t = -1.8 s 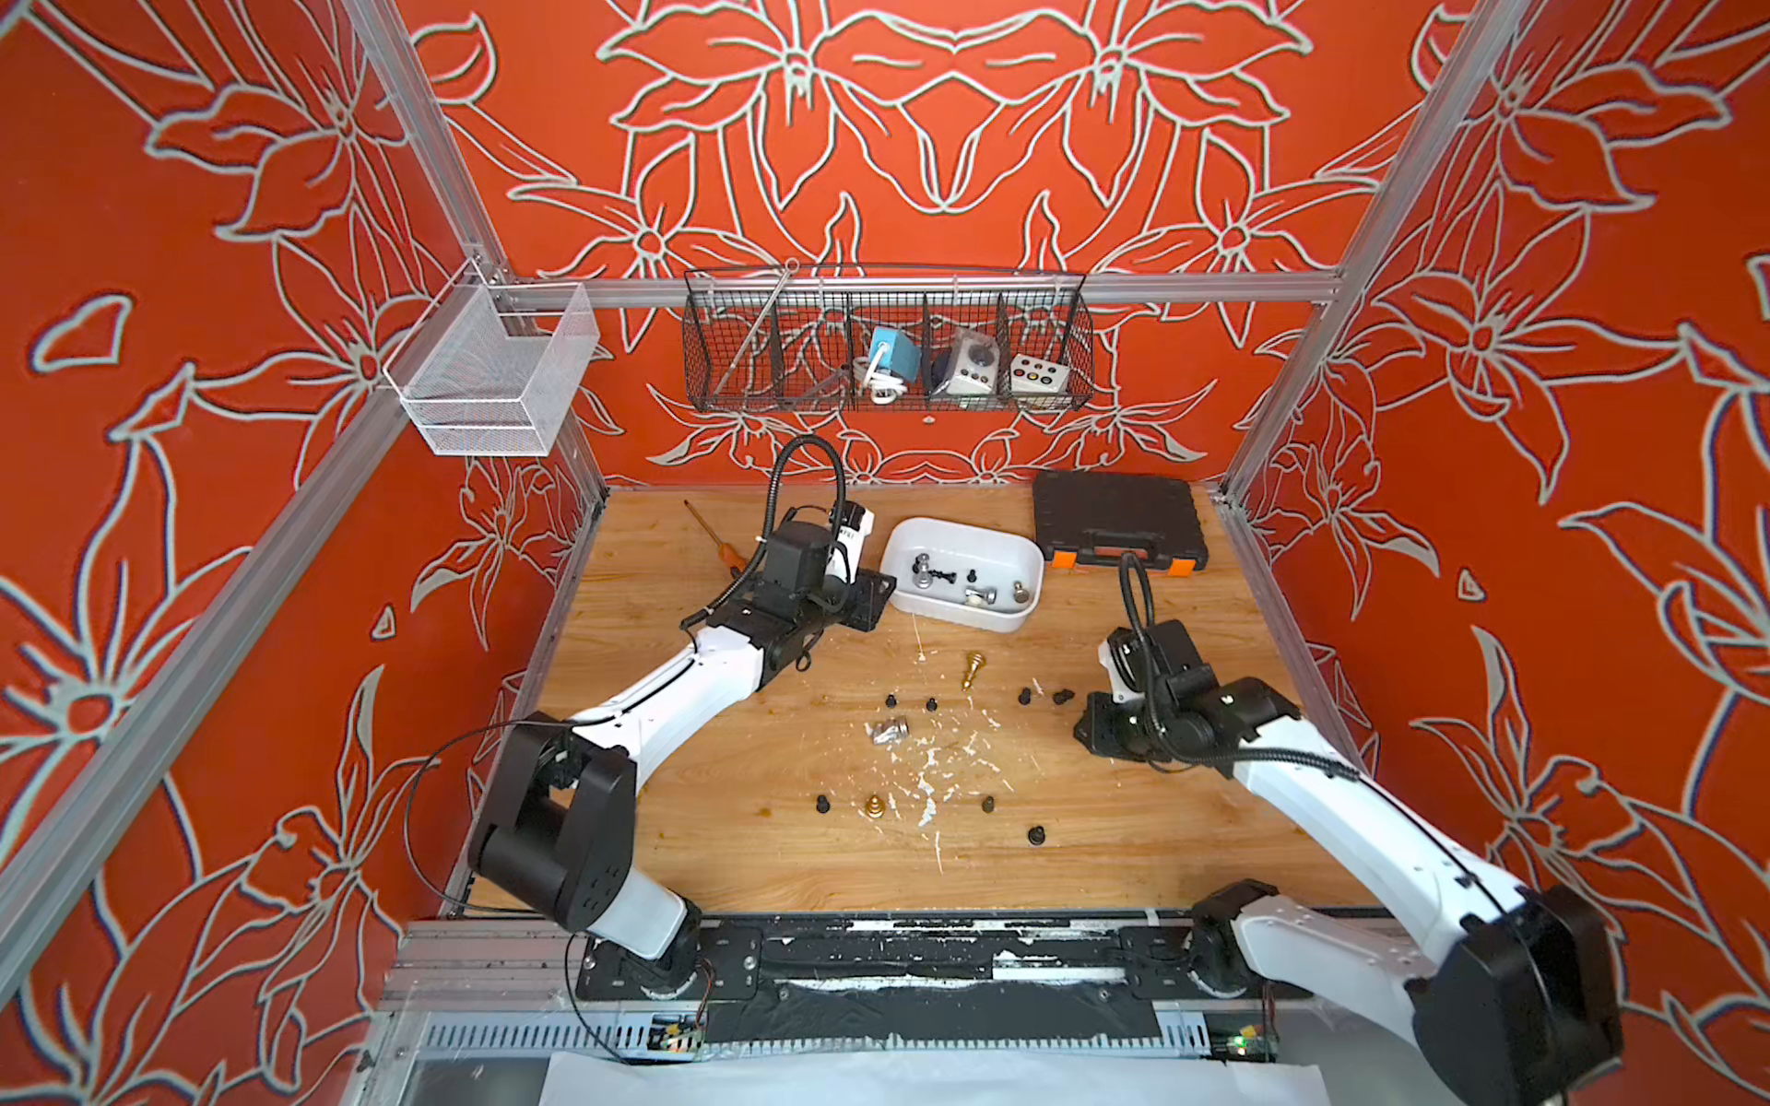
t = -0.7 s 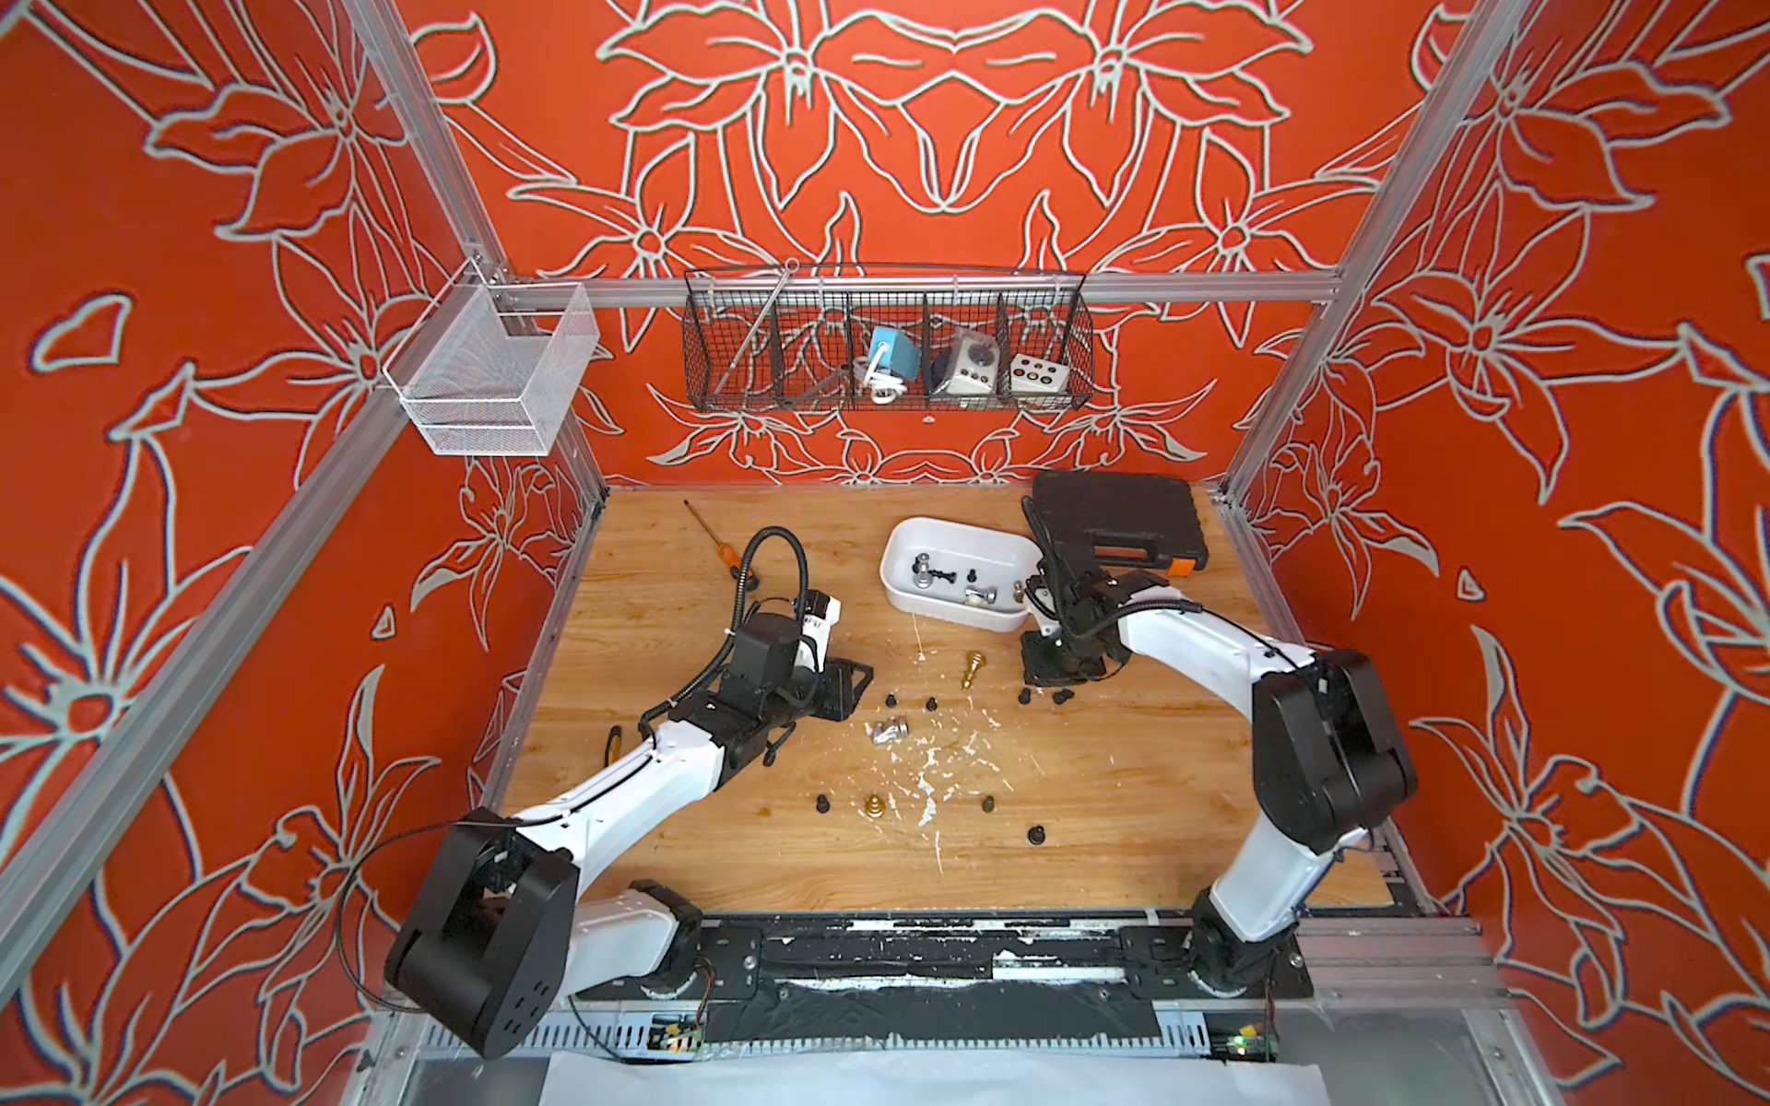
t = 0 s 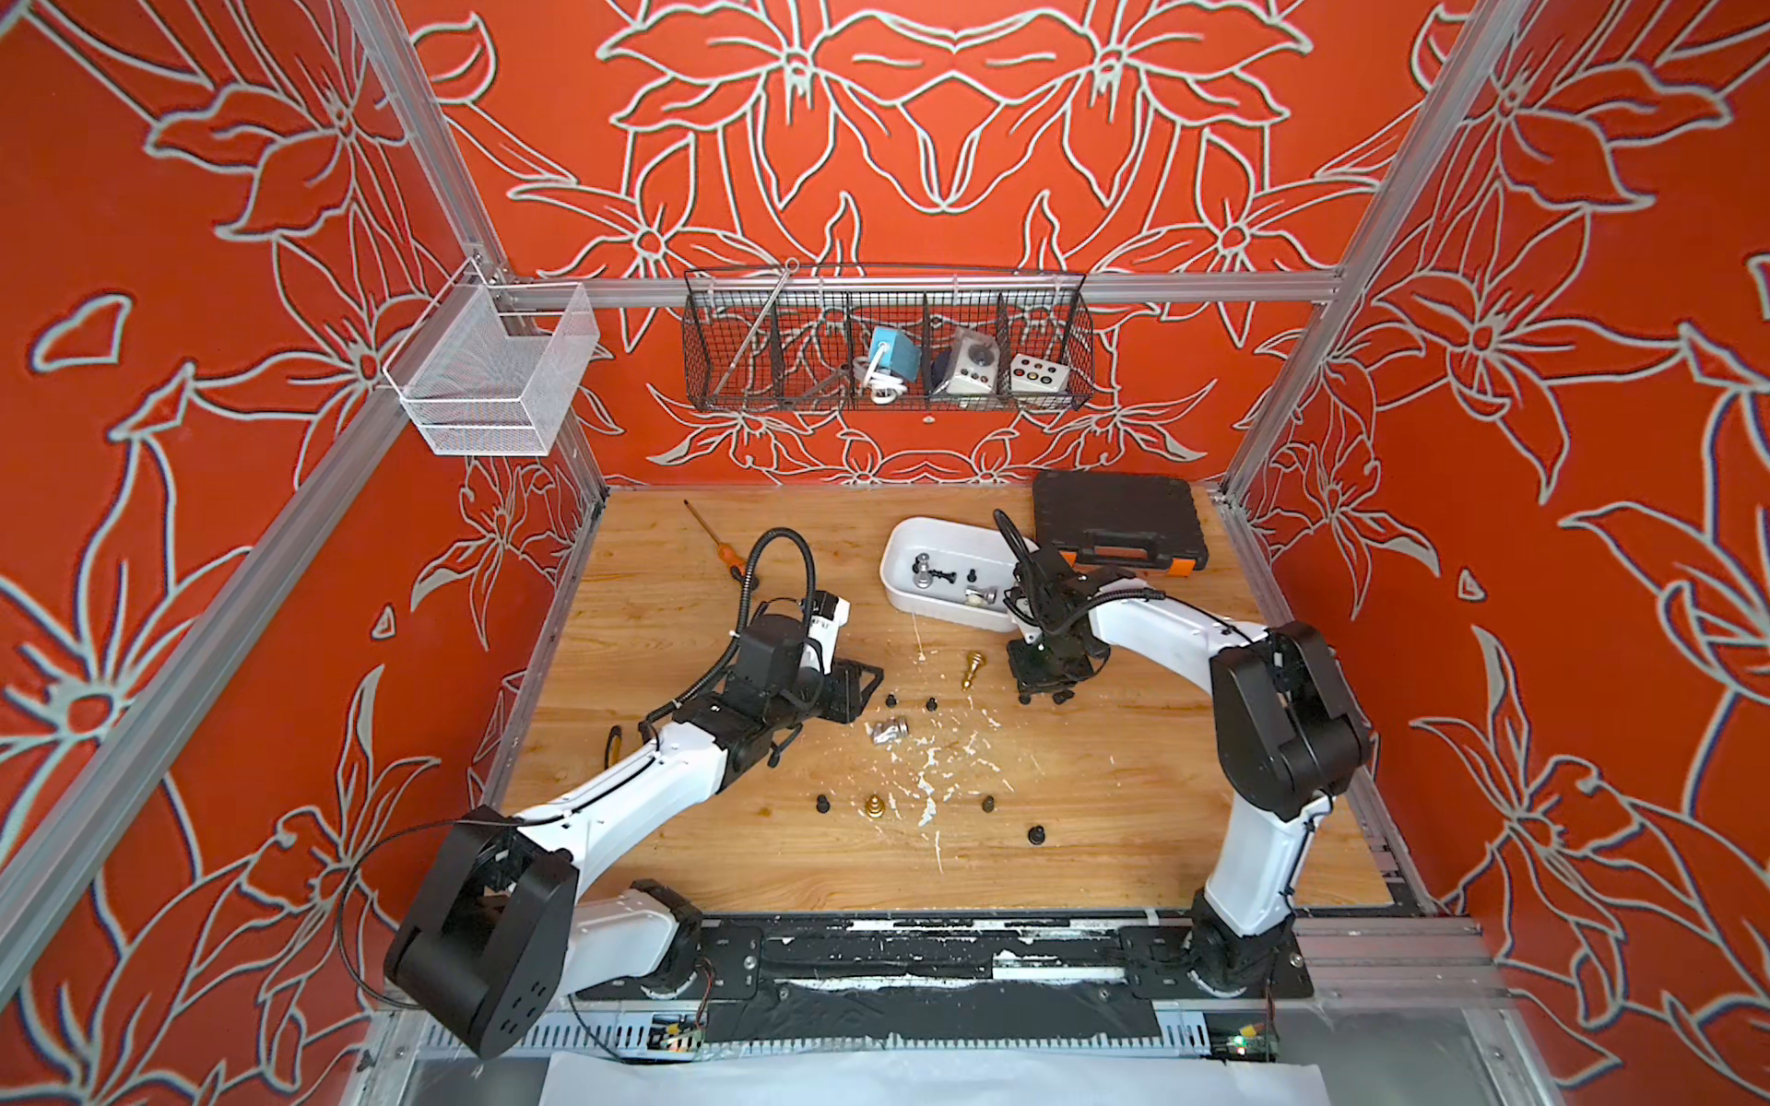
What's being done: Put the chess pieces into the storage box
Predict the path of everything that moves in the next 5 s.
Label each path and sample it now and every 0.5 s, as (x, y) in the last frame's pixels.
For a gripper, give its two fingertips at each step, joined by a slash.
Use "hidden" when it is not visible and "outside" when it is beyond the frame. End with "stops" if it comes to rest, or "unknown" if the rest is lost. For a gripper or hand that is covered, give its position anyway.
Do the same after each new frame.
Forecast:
black chess pawn: (1023, 697) (1023, 697) (1023, 697) (1023, 695) (1021, 686) hidden hidden hidden (1012, 606) stops
robot's right gripper: (1018, 691)/(1032, 689) (1016, 694)/(1028, 692) (1017, 698)/(1029, 696) (1019, 698)/(1027, 697) (1014, 678)/(1020, 677) (992, 590)/(999, 589) (997, 571)/(1004, 570) (1004, 570)/(1012, 569) stops

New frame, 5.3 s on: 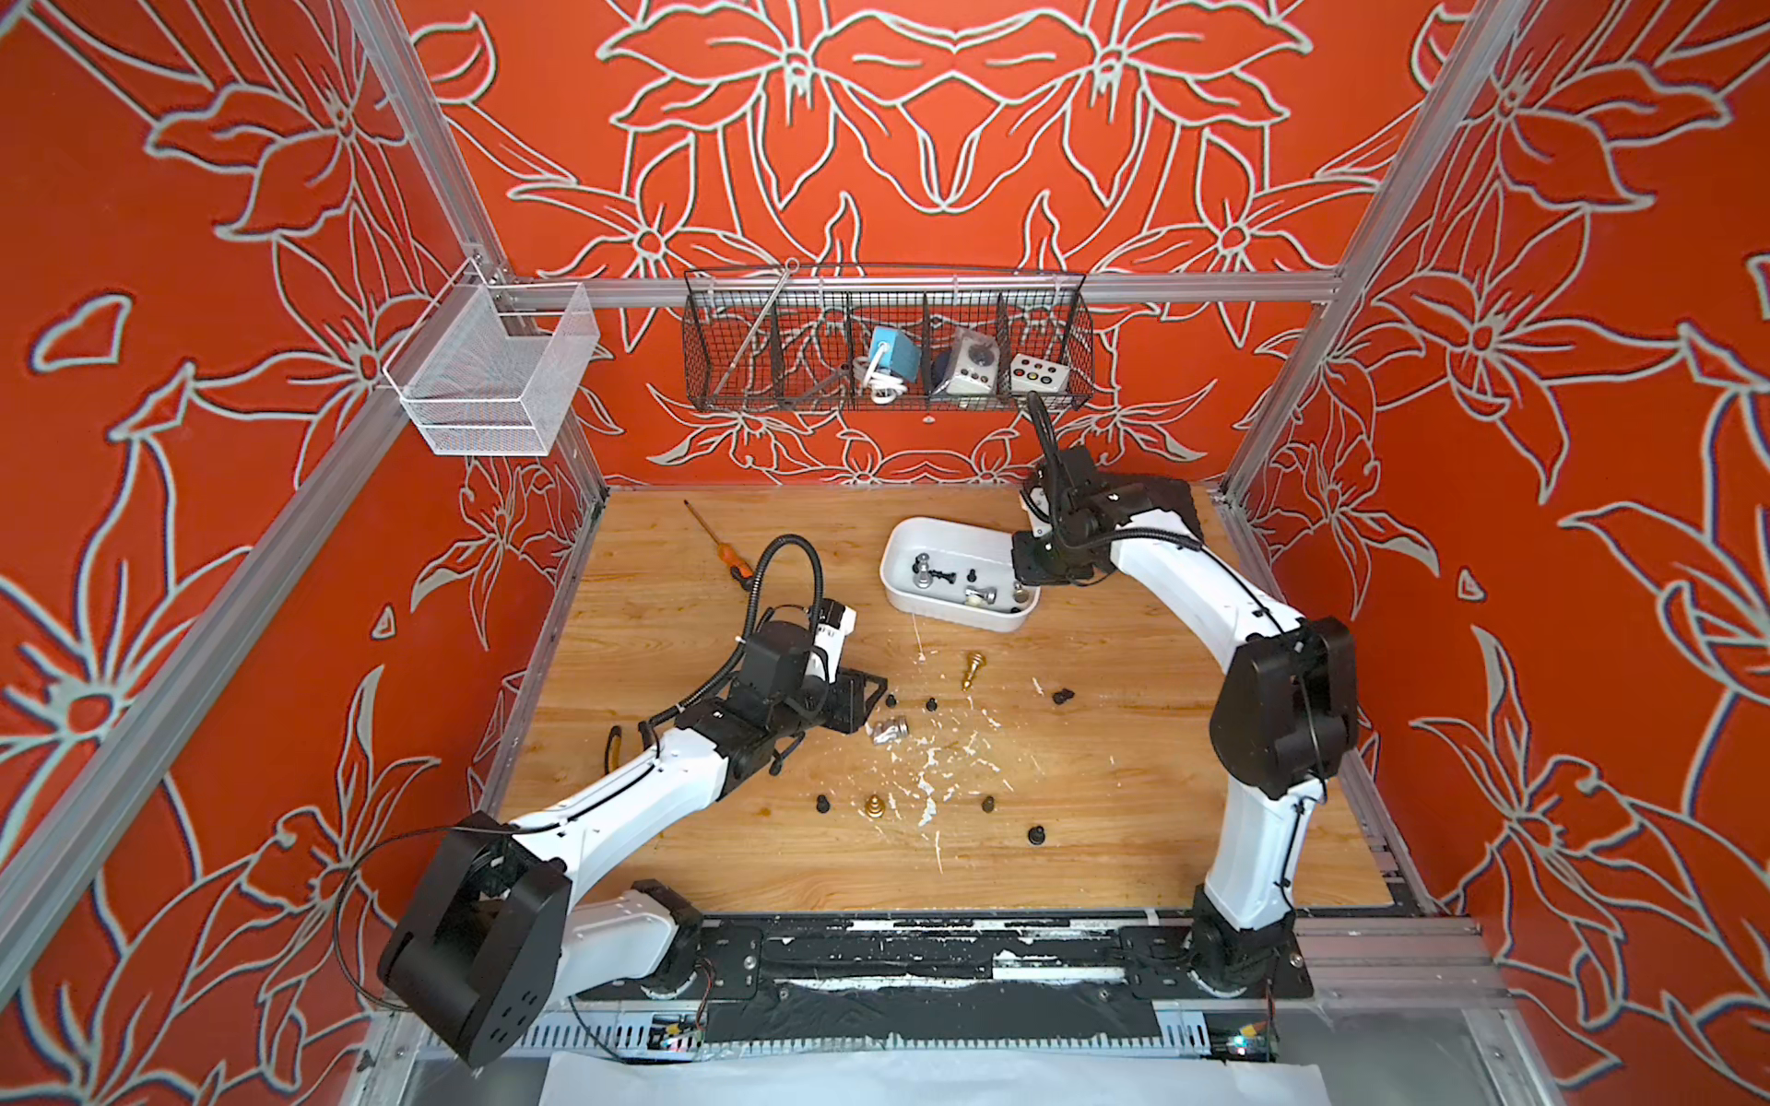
robot's left gripper: (865, 681)/(886, 686) (867, 688)/(890, 701) (882, 707)/(902, 727) (889, 720)/(907, 741) (885, 727)/(901, 748) (891, 730)/(906, 750) (898, 733)/(915, 755) (905, 726)/(919, 752) stops
robot's right gripper: (1016, 574)/(1027, 573) (1041, 633)/(1053, 632) (1062, 674)/(1076, 674) (1068, 679)/(1082, 679) (1070, 681)/(1084, 681) (1072, 683)/(1086, 684) stops

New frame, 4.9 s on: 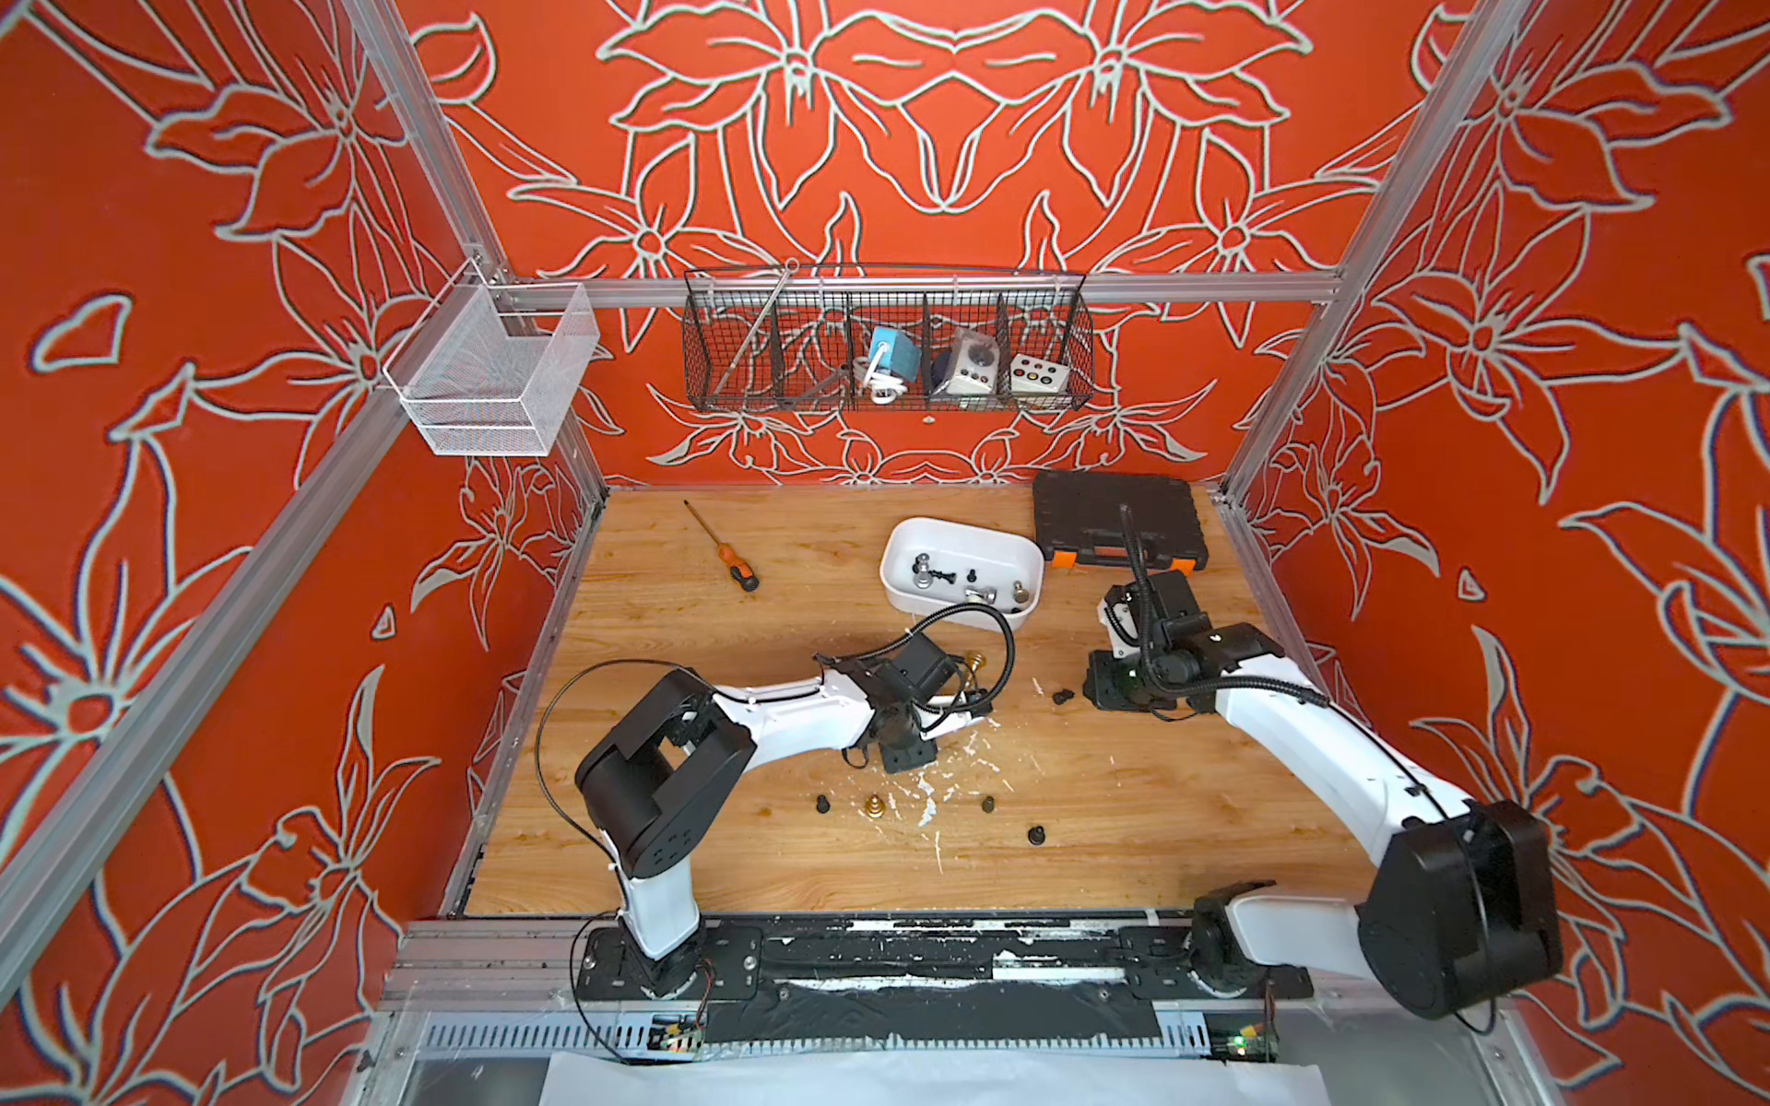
robot's left gripper: (916, 727)/(922, 753) (917, 732)/(923, 754) (918, 735)/(923, 754) (922, 733)/(929, 751) (958, 670)/(965, 688) (988, 565)/(999, 579) (1005, 546)/(1018, 558) (1013, 544)/(1029, 554) (1014, 544)/(1032, 555) (1008, 539)/(1027, 551) (968, 549)/(989, 561)
robot's right gripper: (1084, 690)/(1098, 691) (1084, 690)/(1099, 691) (1086, 688)/(1100, 689) (1087, 688)/(1101, 689) (1088, 688)/(1102, 689) (1094, 688)/(1108, 690) (1100, 712)/(1114, 715) (1102, 717)/(1117, 720) stops

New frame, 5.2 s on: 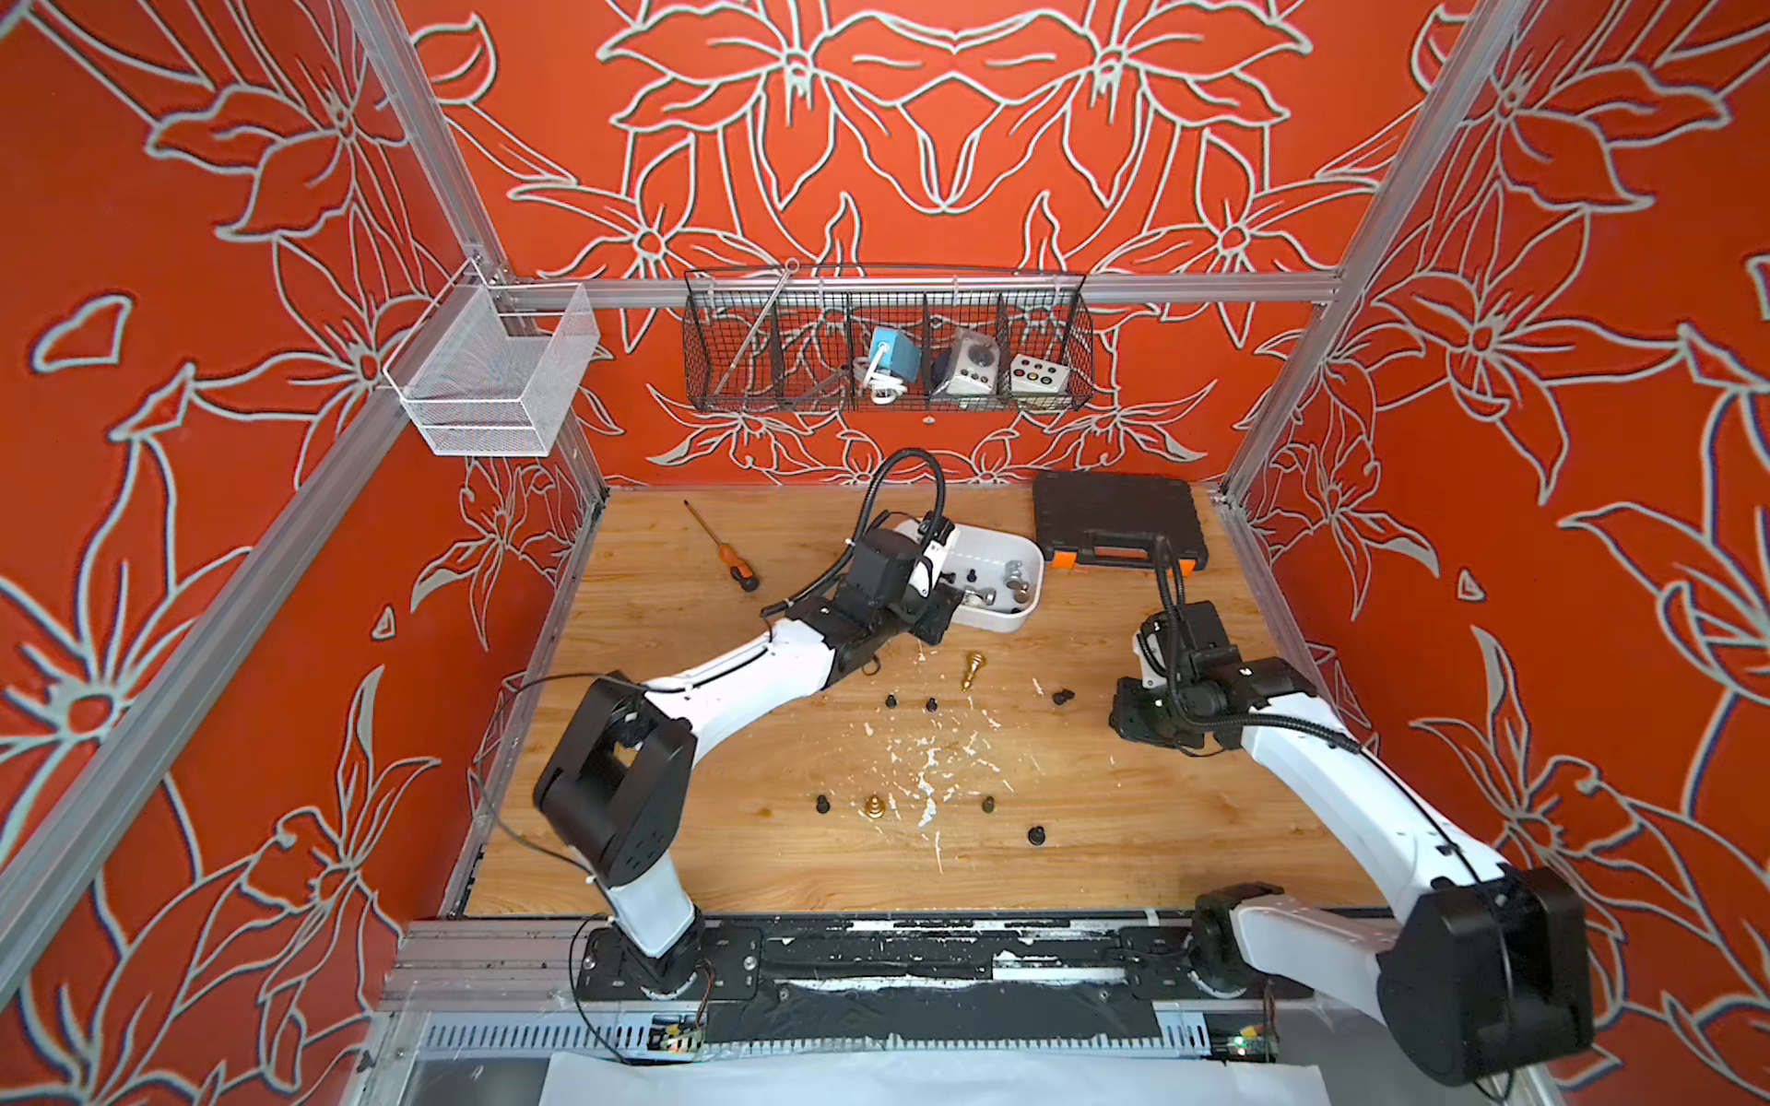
robot's left gripper: (940, 583)/(962, 595) (879, 651)/(903, 662) (873, 663)/(897, 674) (870, 673)/(894, 684) stops
robot's right gripper: (1111, 721)/(1126, 724) (1091, 692)/(1112, 699) (1060, 683)/(1082, 690) (1054, 685)/(1075, 693) (1049, 691)/(1070, 699) (1053, 693)/(1069, 700) (1055, 695)/(1066, 699) (1057, 696)/(1067, 699) (1049, 647)/(1059, 650) (1017, 562)/(1027, 564) (977, 559)/(987, 562)

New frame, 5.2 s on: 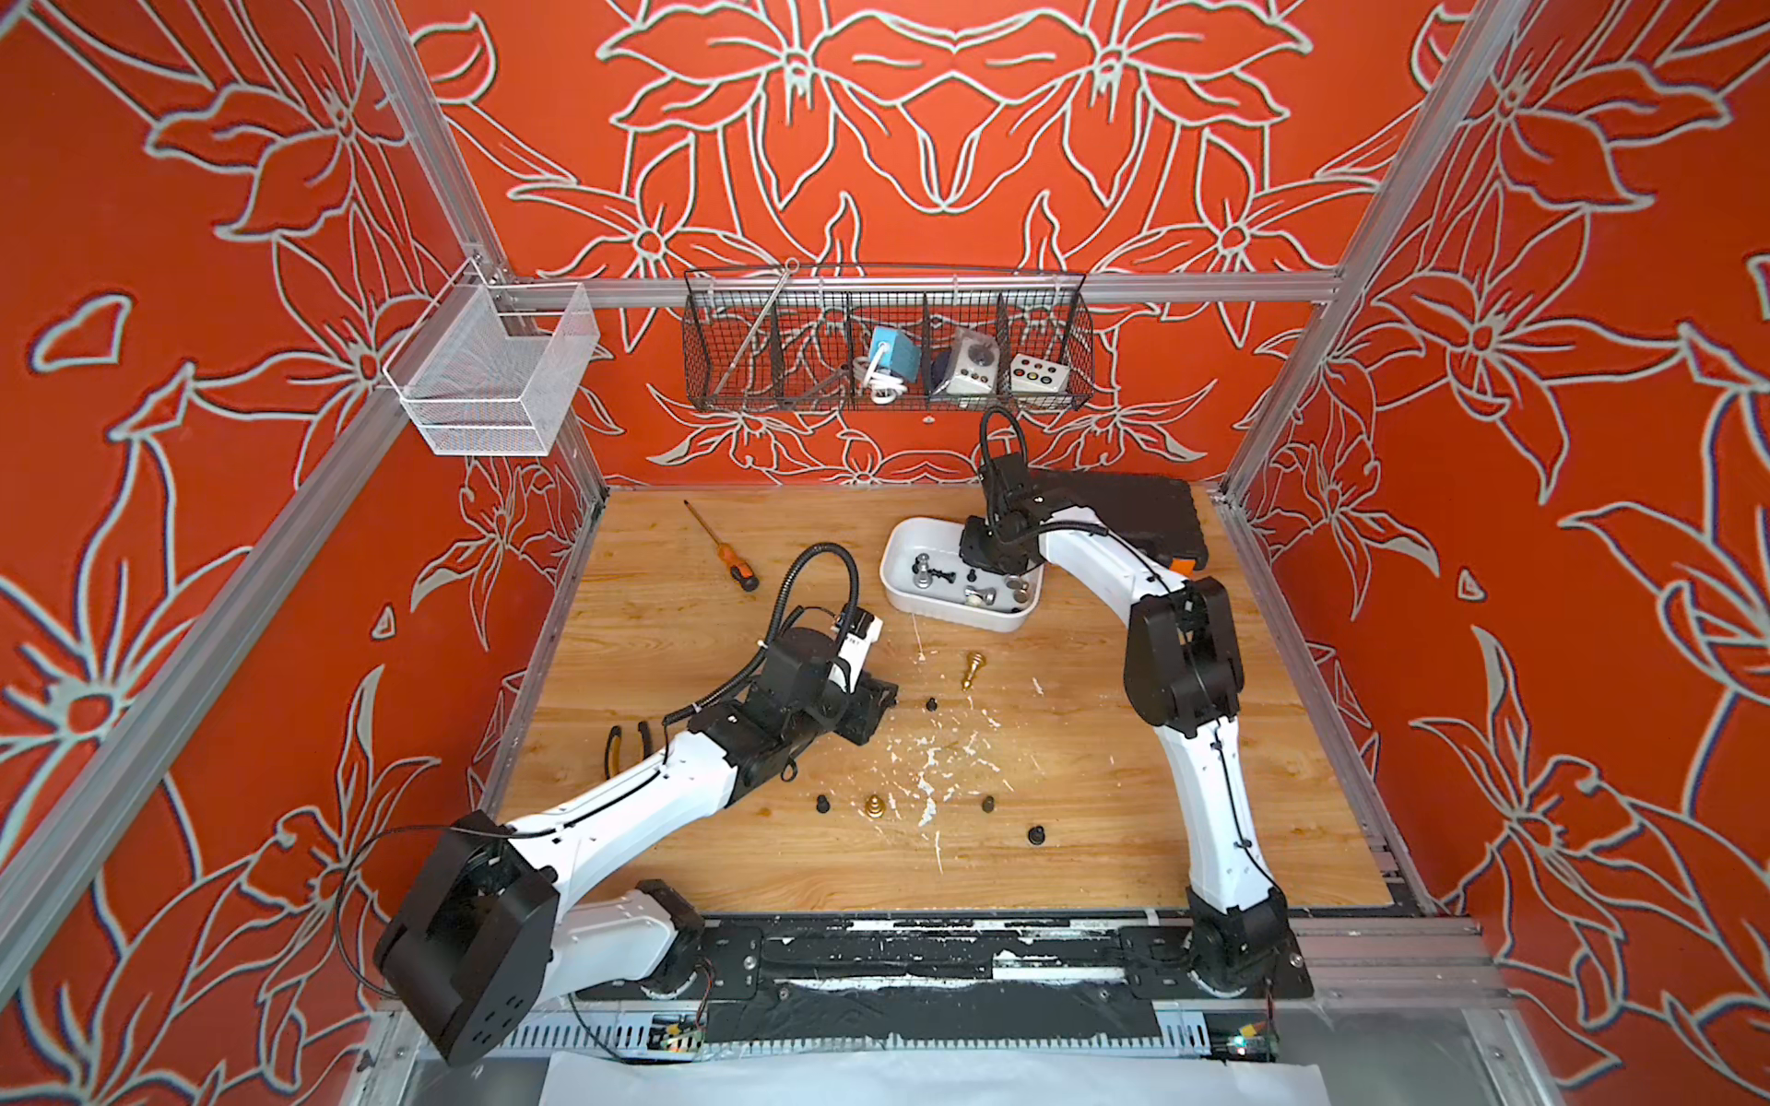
robot's right gripper: (967, 557)/(976, 560) (948, 554)/(959, 558) (946, 555)/(961, 560) (959, 558)/(975, 563) (999, 551)/(1017, 554) (1057, 643)/(1077, 646) (1108, 717)/(1132, 721) (1115, 737)/(1139, 743) stops

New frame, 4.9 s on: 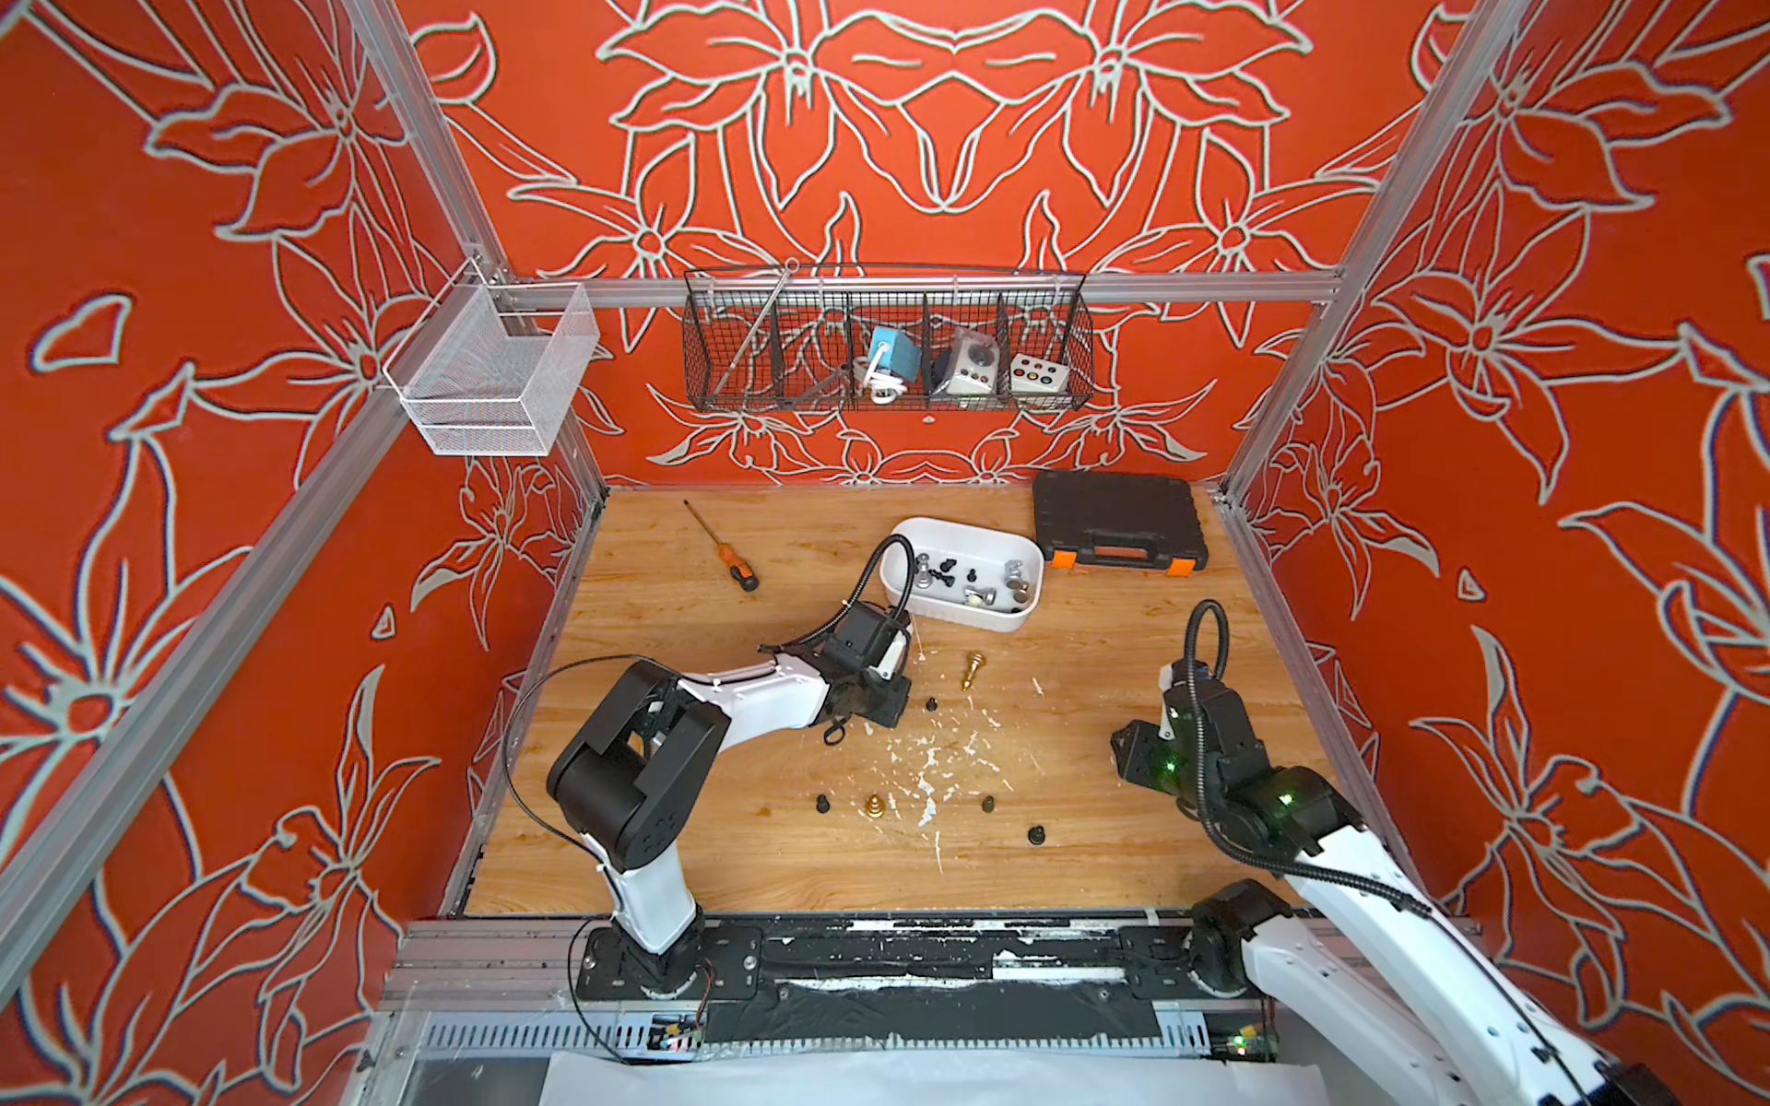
robot's left gripper: (892, 696)/(896, 697) (904, 671)/(906, 671) (922, 551)/(924, 551) (937, 532)/(939, 533) (945, 522)/(951, 524) (936, 527)/(951, 531) (936, 523)/(952, 528) (936, 503)/(954, 507) (906, 547)/(926, 551) (867, 613)/(887, 617) (857, 626)/(877, 630)
robot's right gripper: (1115, 738)/(1139, 745) (1115, 738)/(1139, 745) (1111, 740)/(1134, 748) (1105, 748)/(1127, 755) (1102, 748)/(1124, 755) (1103, 747)/(1125, 754) (1104, 748)/(1126, 755) (1099, 757)/(1120, 764) (1077, 767)/(1096, 770) (1054, 779)/(1072, 779) (1035, 808)/(1053, 803)

